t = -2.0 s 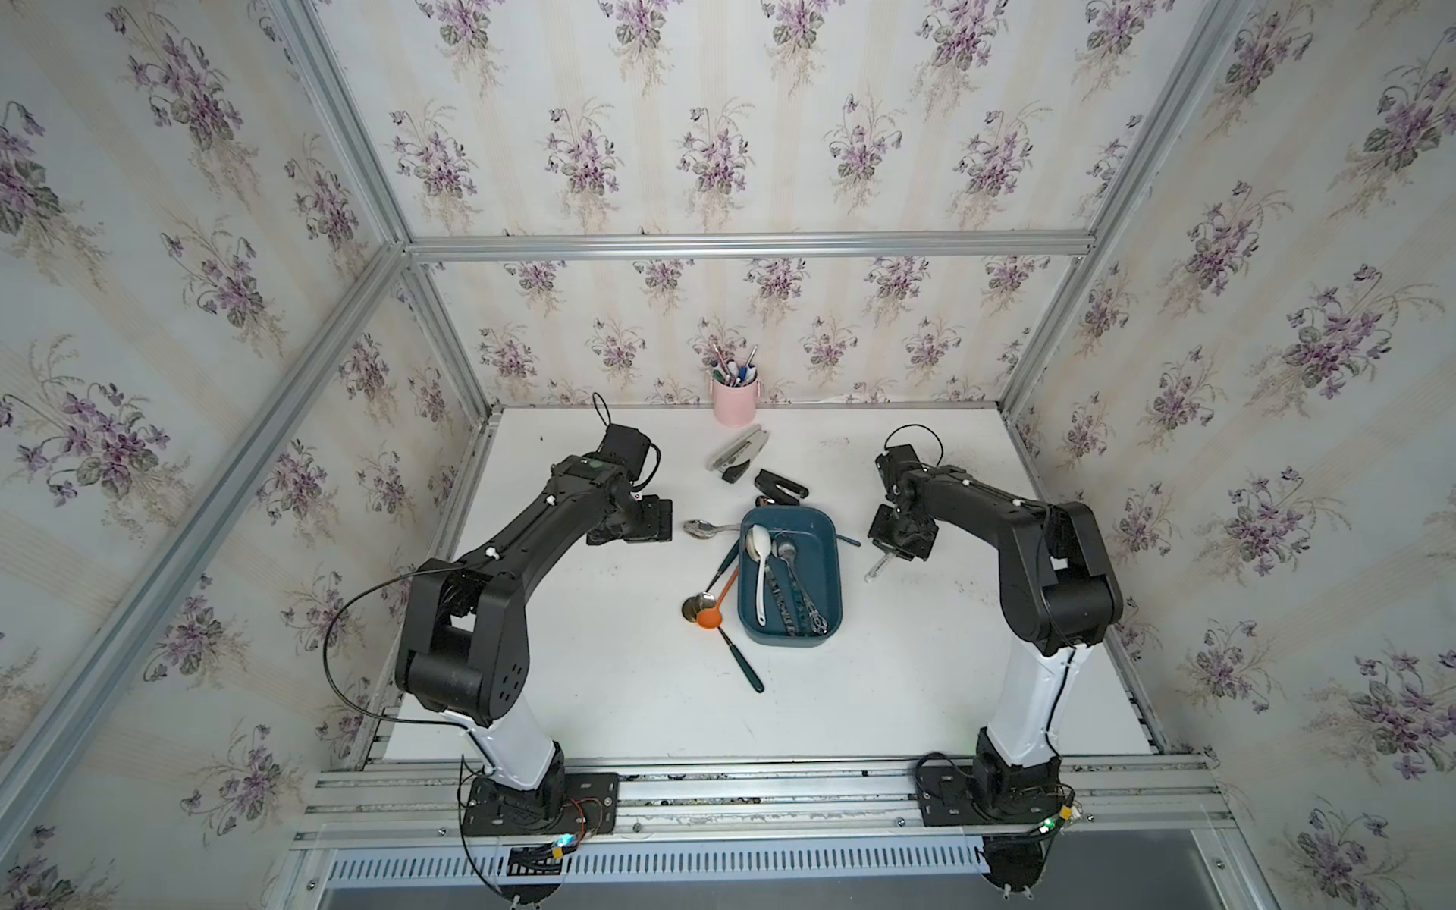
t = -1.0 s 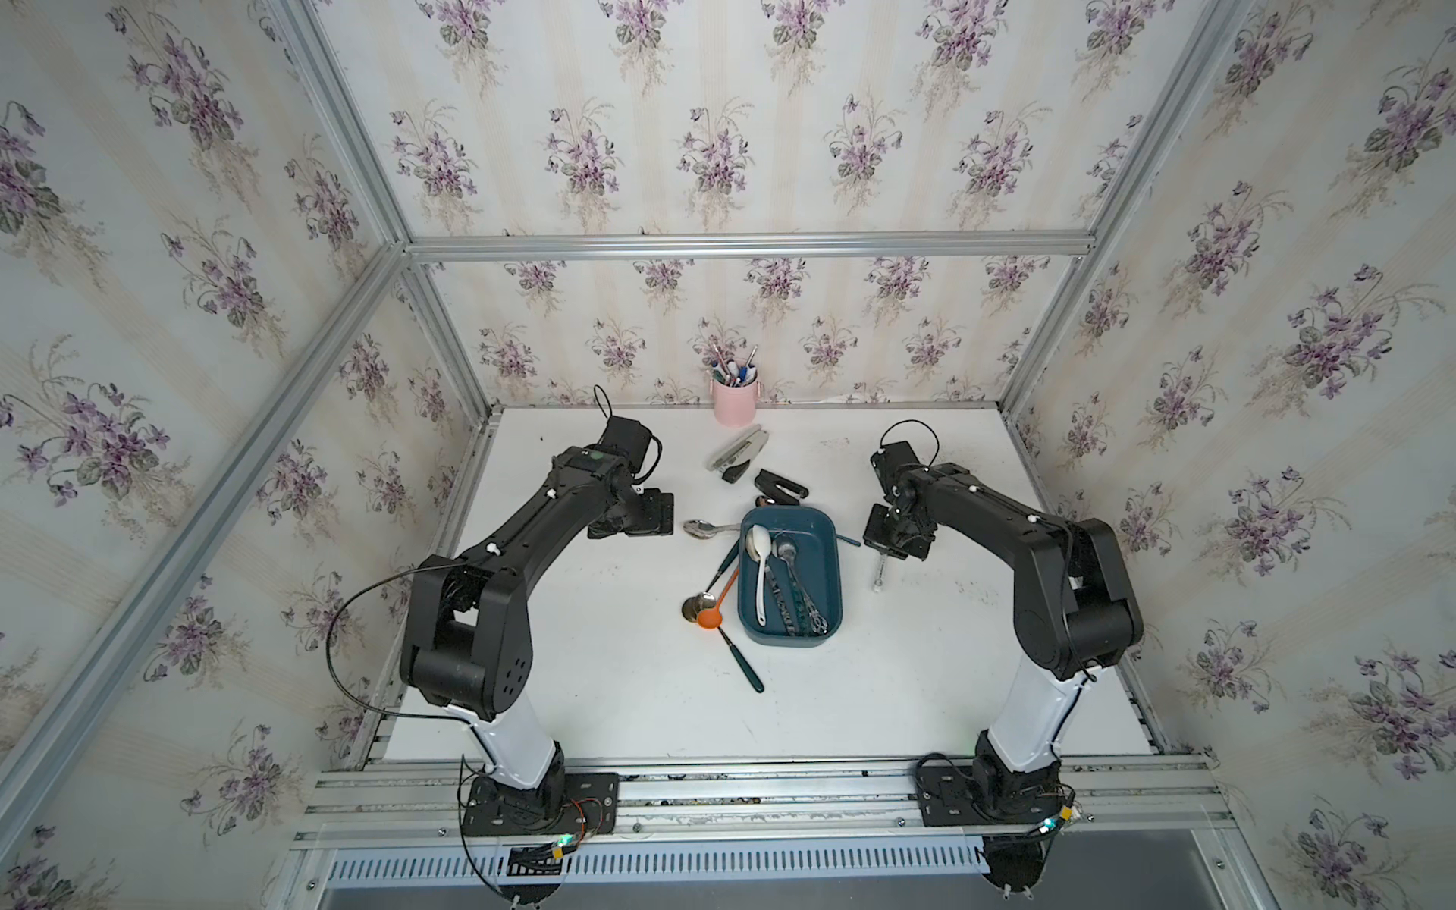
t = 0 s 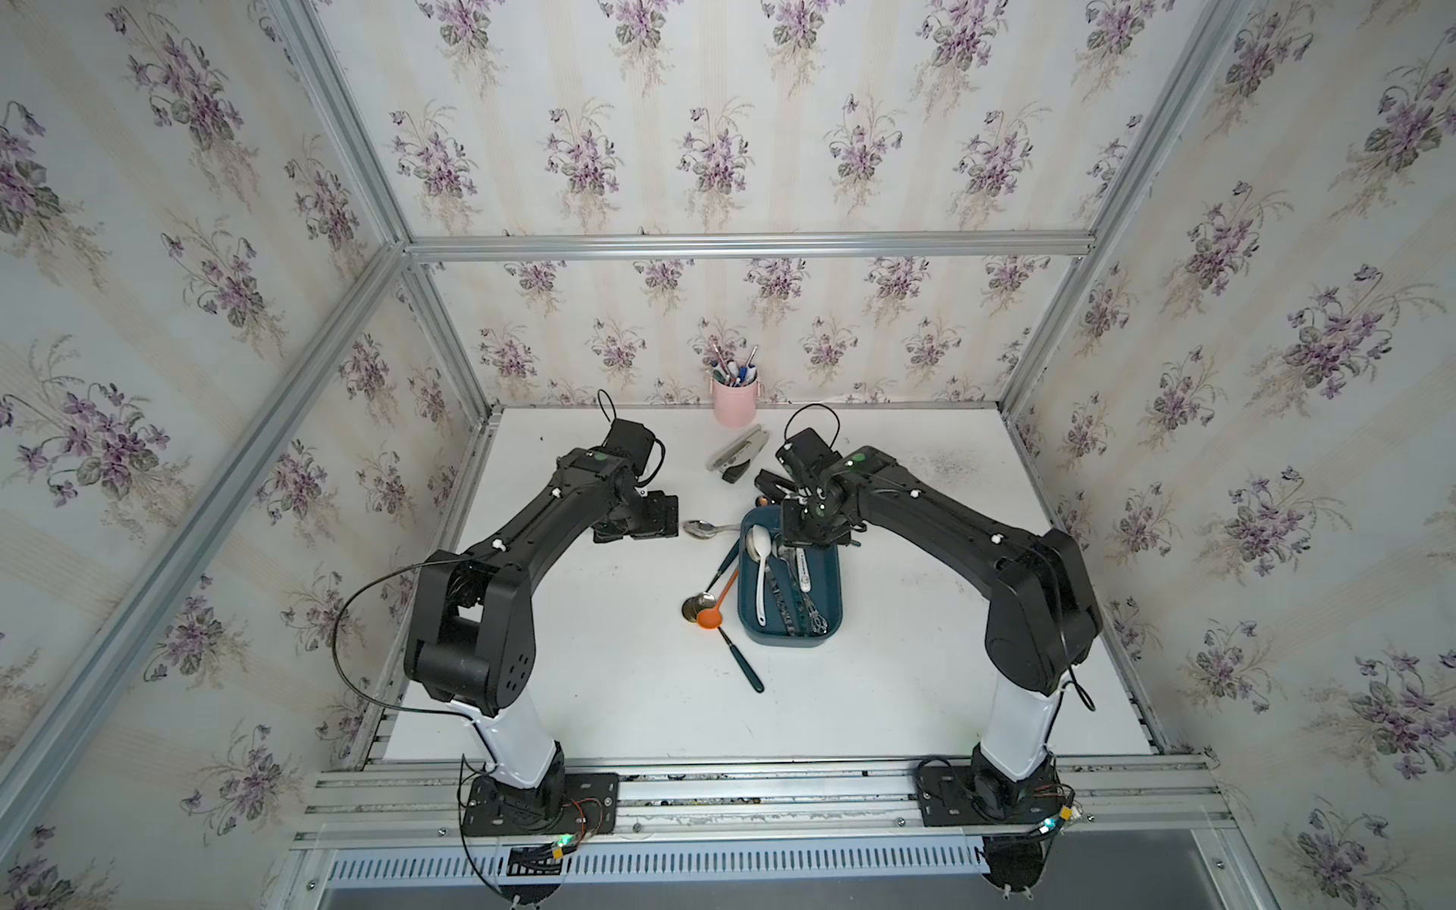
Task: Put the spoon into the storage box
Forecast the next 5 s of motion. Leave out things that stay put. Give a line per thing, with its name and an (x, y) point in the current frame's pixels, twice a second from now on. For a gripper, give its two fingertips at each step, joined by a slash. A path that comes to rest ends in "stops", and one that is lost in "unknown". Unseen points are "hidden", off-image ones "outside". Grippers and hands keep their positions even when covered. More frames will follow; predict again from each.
steel spoon with white handle: (801, 553) (785, 587) (789, 591) (789, 585) (789, 583) (789, 582) (789, 582) (789, 583) (789, 591) (788, 597) (787, 603)
steel spoon with pink handle: (721, 528) (721, 528) (721, 528) (721, 528) (721, 528) (721, 528) (721, 528) (720, 528) (713, 528) (698, 529) (684, 530)
robot's left gripper: (624, 534)/(673, 530) (623, 535)/(673, 531) (639, 531)/(689, 529) (649, 557)/(699, 548) (676, 547)/(716, 522) (704, 549)/(733, 517) (719, 539)/(740, 508) (717, 540)/(733, 517) (705, 538)/(715, 526) (669, 536)/(681, 526) (674, 543)/(691, 526)
robot's right gripper: (798, 541)/(801, 541) (783, 577)/(786, 577) (777, 579)/(790, 579) (778, 555)/(800, 553) (806, 559)/(827, 557) (837, 552)/(859, 551) stops

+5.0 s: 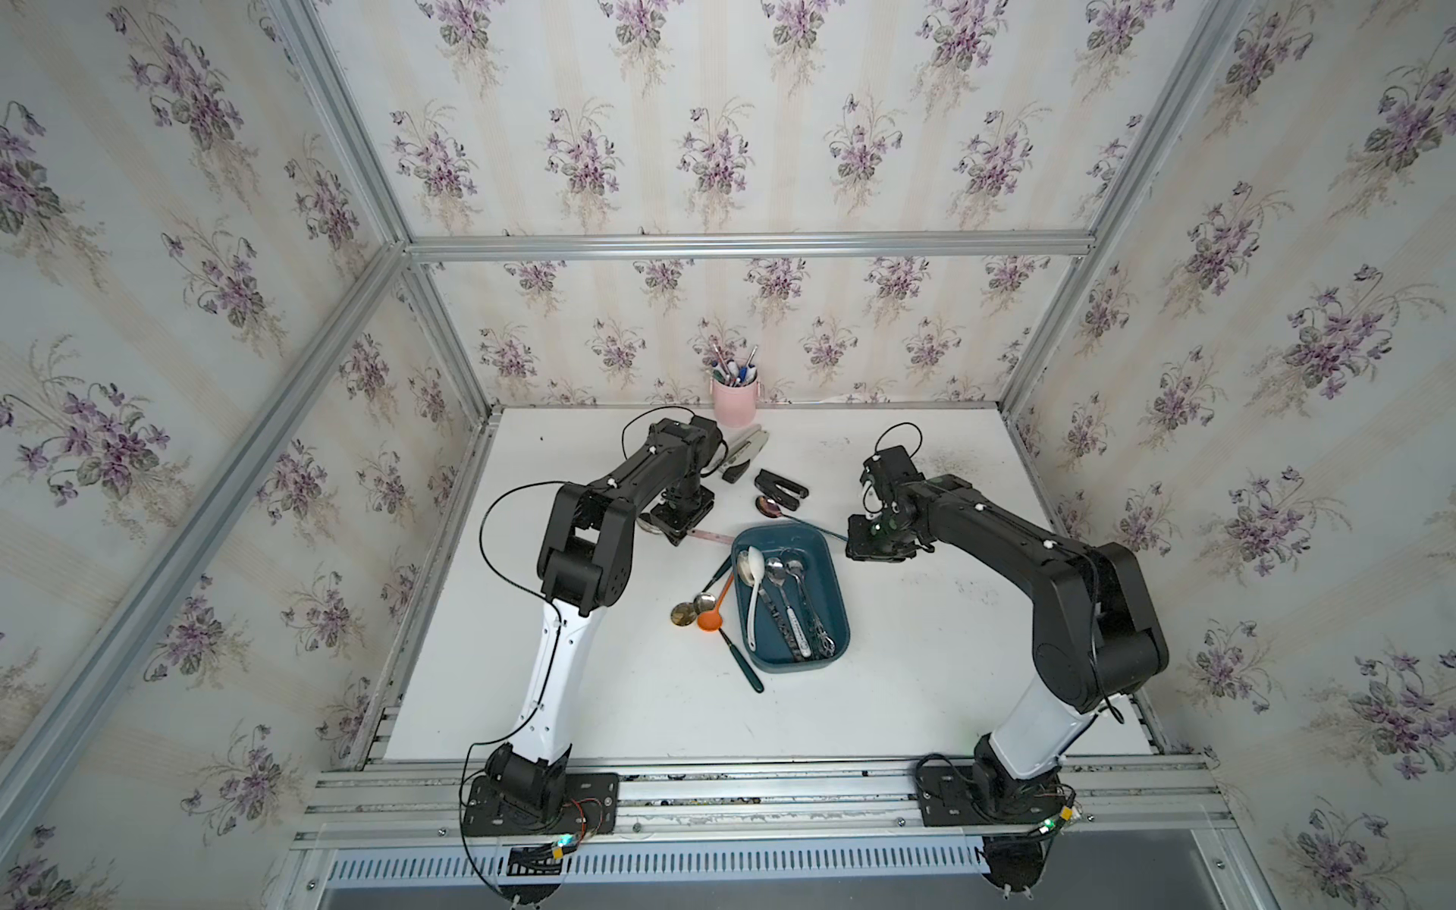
steel spoon with pink handle: (683, 530) (684, 530) (686, 528) (694, 520) (698, 499) (686, 499) (672, 503) (658, 507) stops
robot's left gripper: (675, 543)/(692, 526) (689, 542)/(701, 527) (697, 537)/(703, 529) (703, 526)/(707, 520) (695, 494)/(699, 488) (677, 470)/(683, 464) (702, 496)/(711, 492) (665, 505)/(689, 489) (668, 513)/(685, 492) (659, 516)/(674, 497) (659, 517)/(669, 504)

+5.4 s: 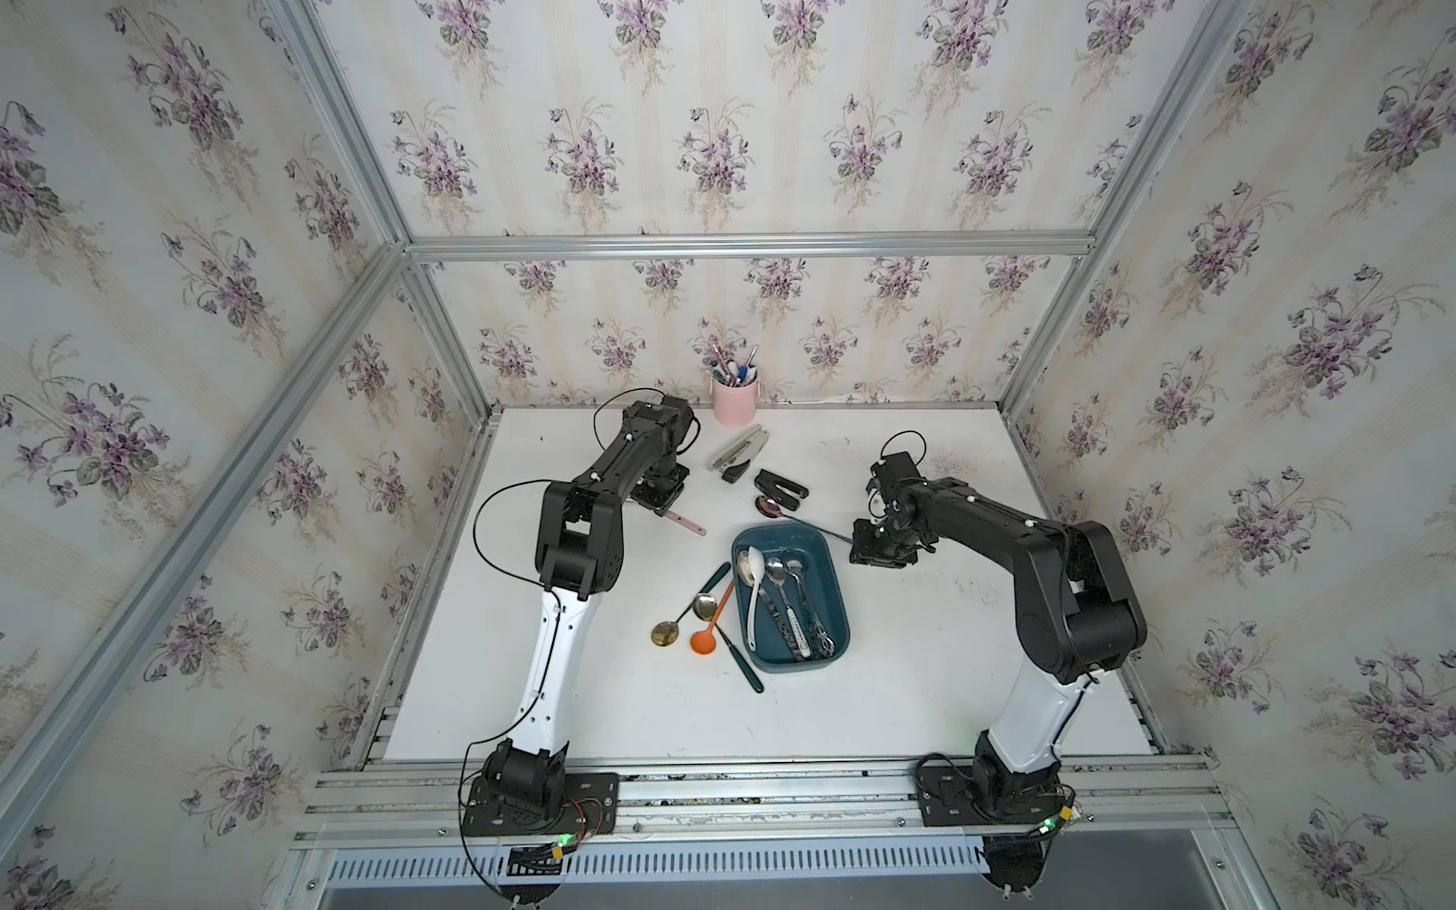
steel spoon with pink handle: (660, 510) (664, 507) (692, 500) (738, 543) (778, 587) (785, 610) stops
robot's left gripper: (662, 516)/(666, 511) (663, 508)/(667, 504) (685, 498)/(690, 494) (750, 532)/(756, 529) (778, 579)/(785, 577) (781, 606)/(788, 604) (780, 613)/(796, 609) (769, 597)/(823, 584) (721, 530)/(779, 521) (635, 527)/(688, 507) (615, 554)/(666, 531)
robot's right gripper: (851, 559)/(870, 562) (851, 560)/(869, 562) (851, 560)/(869, 563) (851, 559)/(869, 562) (861, 548)/(879, 552) (867, 566)/(885, 570) (866, 569)/(884, 573) (866, 560)/(885, 564) (852, 535)/(871, 536) (783, 606)/(802, 598) (753, 690)/(770, 678)

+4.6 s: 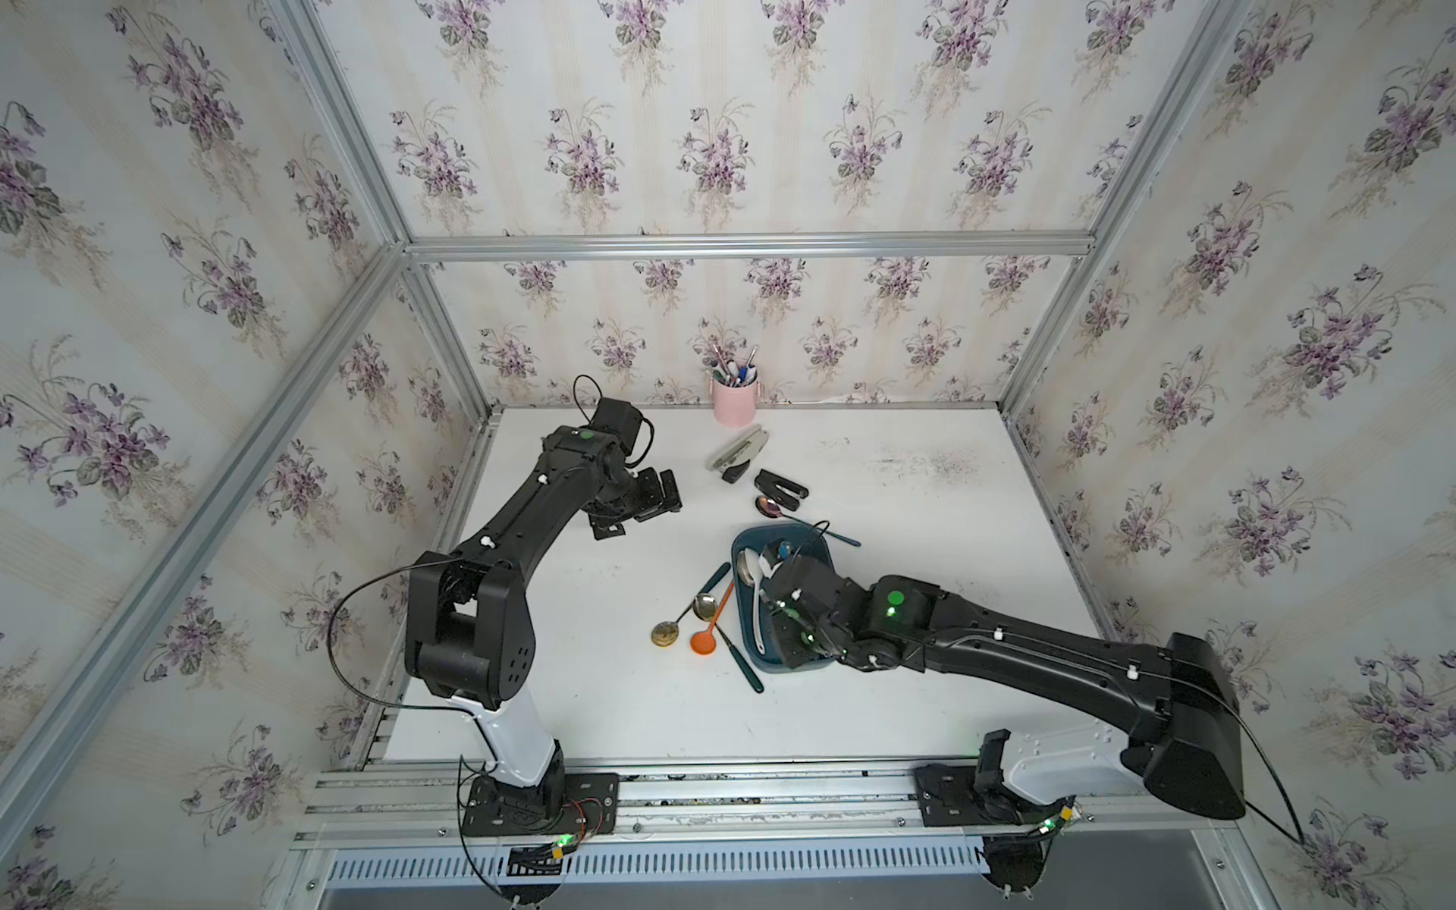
gold spoon with green handle: (728, 644) (728, 644) (728, 644) (727, 644) (722, 645) (710, 654) (712, 668) (725, 667) (743, 655) (756, 657) (759, 632)
robot's left gripper: (627, 530)/(679, 509) (614, 556)/(665, 533) (619, 559)/(669, 537) (620, 560)/(669, 537) (619, 561)/(669, 538) (616, 563)/(667, 541) (608, 572)/(661, 555) (614, 571)/(666, 554) (623, 569)/(673, 550) (628, 568)/(676, 547) (629, 558)/(677, 536)
robot's right gripper: (769, 630)/(789, 621) (749, 692)/(765, 681) (740, 686)/(758, 675) (727, 677)/(745, 668) (718, 672)/(730, 666) (708, 671)/(714, 668) (718, 687)/(722, 684) (730, 677)/(735, 674) (756, 661)/(760, 657) (770, 670)/(774, 666) (758, 643)/(763, 640)

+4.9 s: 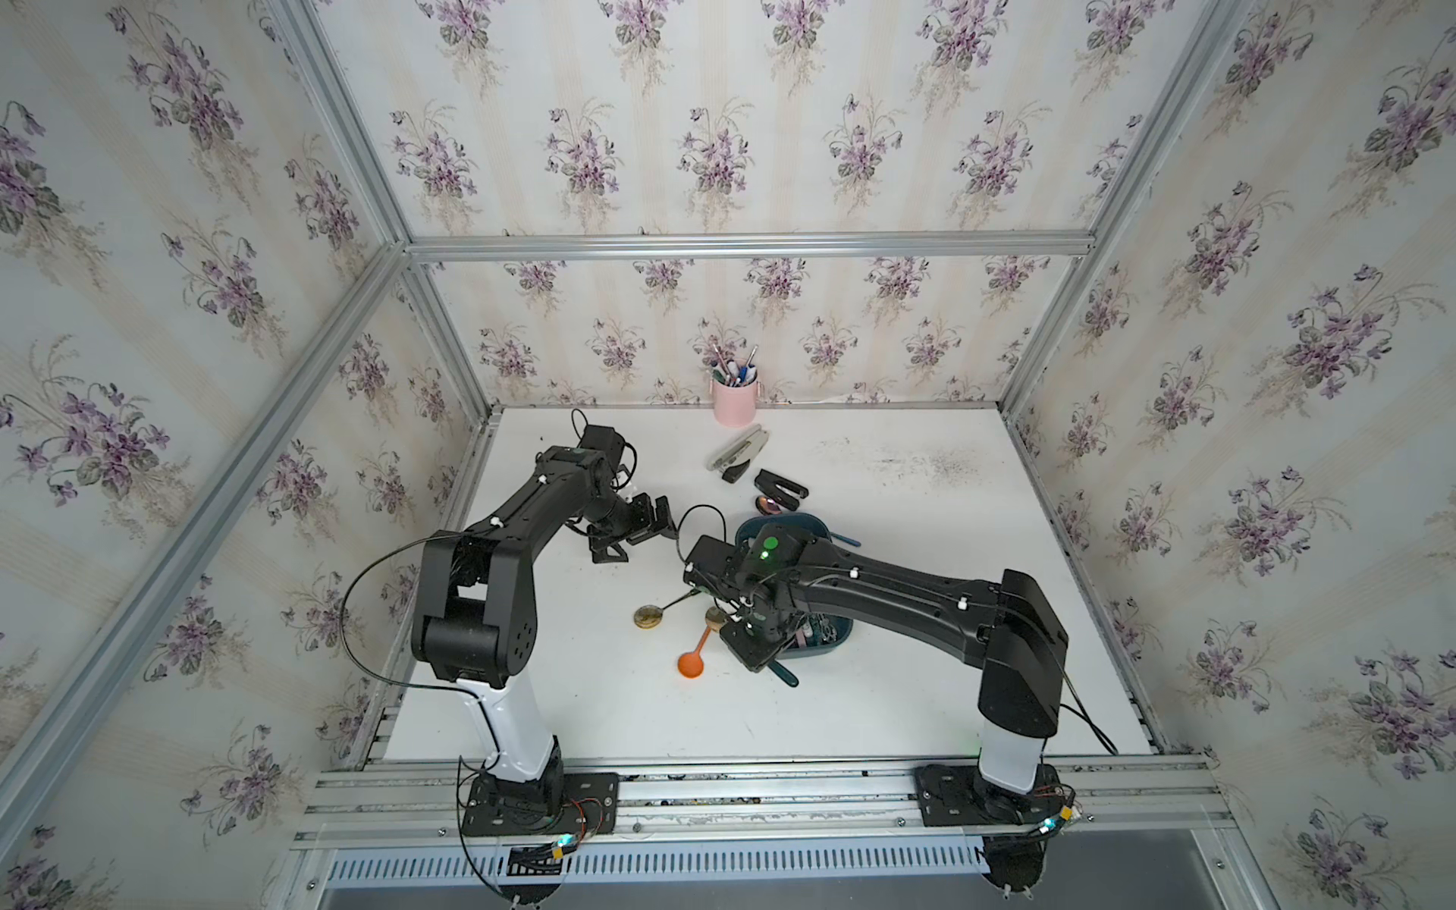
gold spoon with green handle: (751, 644) (792, 587) (792, 598) (792, 594) stops
gold spoon with green handle: (680, 601) (680, 601) (680, 601) (680, 601) (680, 601) (680, 601) (680, 601) (680, 601) (680, 601) (678, 581) (690, 559)
robot's left gripper: (629, 558)/(677, 537) (626, 559)/(677, 539) (606, 564)/(658, 537) (624, 555)/(673, 526) (645, 567)/(692, 533) (683, 577)/(716, 532) (708, 589)/(732, 541) (703, 597)/(721, 553) (703, 596)/(714, 568) (702, 585)/(711, 568) (698, 570)/(705, 560)
robot's right gripper: (759, 655)/(763, 651) (793, 598)/(798, 597) (788, 585)/(793, 585) (781, 585)/(790, 584) (769, 565)/(792, 562) (815, 526)/(840, 523) (846, 533)/(870, 531) (843, 535)/(866, 533) stops

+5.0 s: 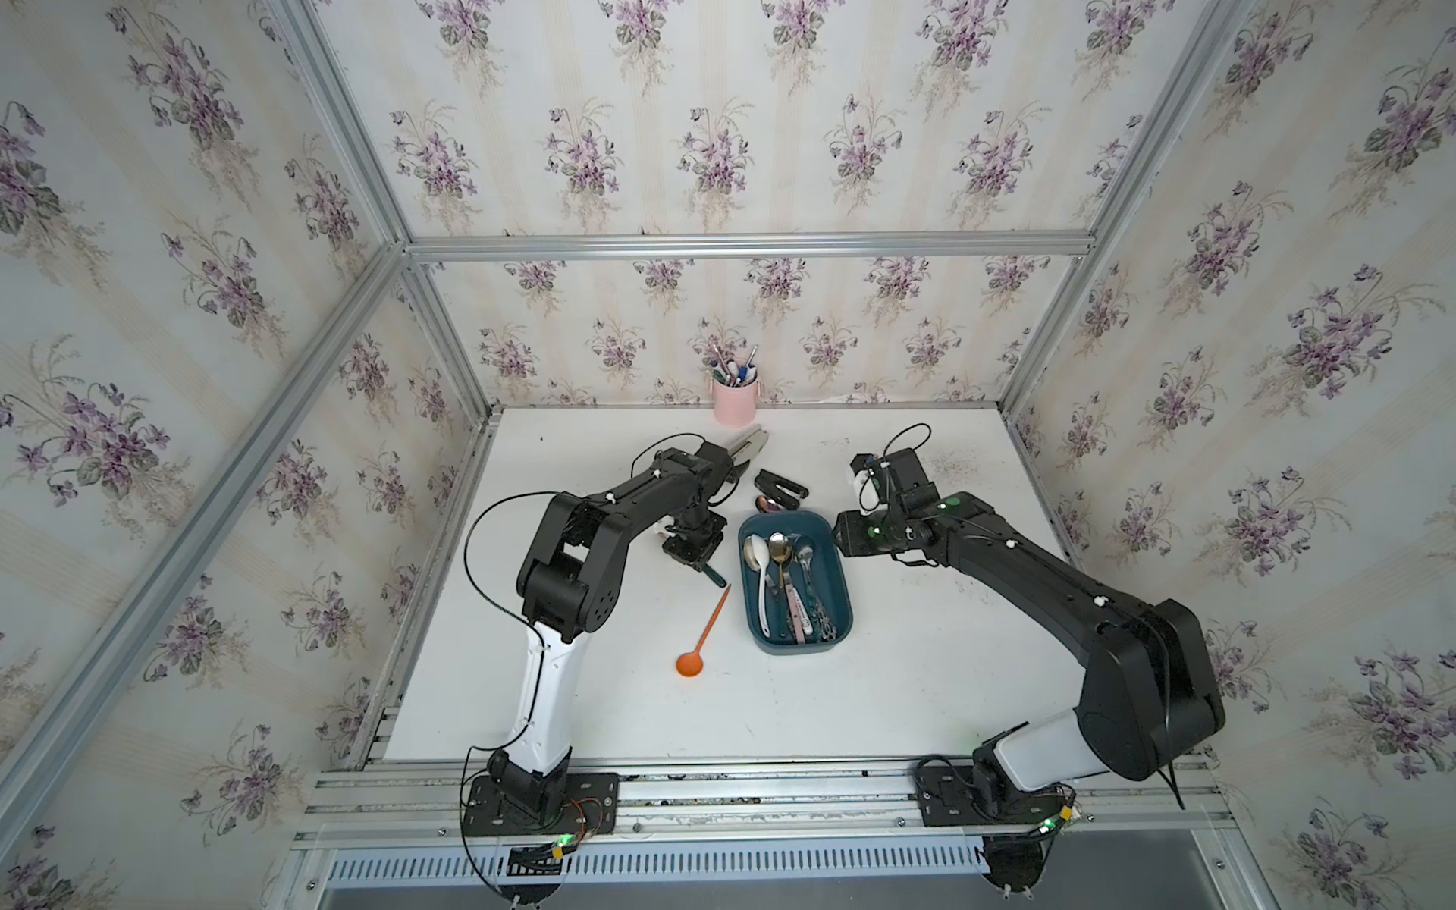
gold spoon with green handle: (692, 557) (685, 551) (689, 551) (694, 553) (738, 556) (766, 572) (781, 590) (787, 590) stops
robot's left gripper: (698, 569)/(705, 559) (695, 563)/(701, 558) (690, 559)/(697, 555) (695, 564)/(702, 561) (730, 553)/(738, 551) (770, 580)/(779, 578) (780, 598)/(788, 596) (779, 604)/(798, 598) (754, 560)/(812, 550) (669, 534)/(726, 522) (638, 534)/(694, 521)
robot's right gripper: (833, 537)/(855, 535) (834, 540)/(856, 540) (834, 539)/(856, 540) (835, 545)/(858, 546) (844, 528)/(866, 531) (850, 548)/(872, 551) (855, 556)/(877, 558) (855, 557)/(877, 560) (854, 537)/(876, 539) (852, 533)/(878, 531) (849, 536)/(877, 527)

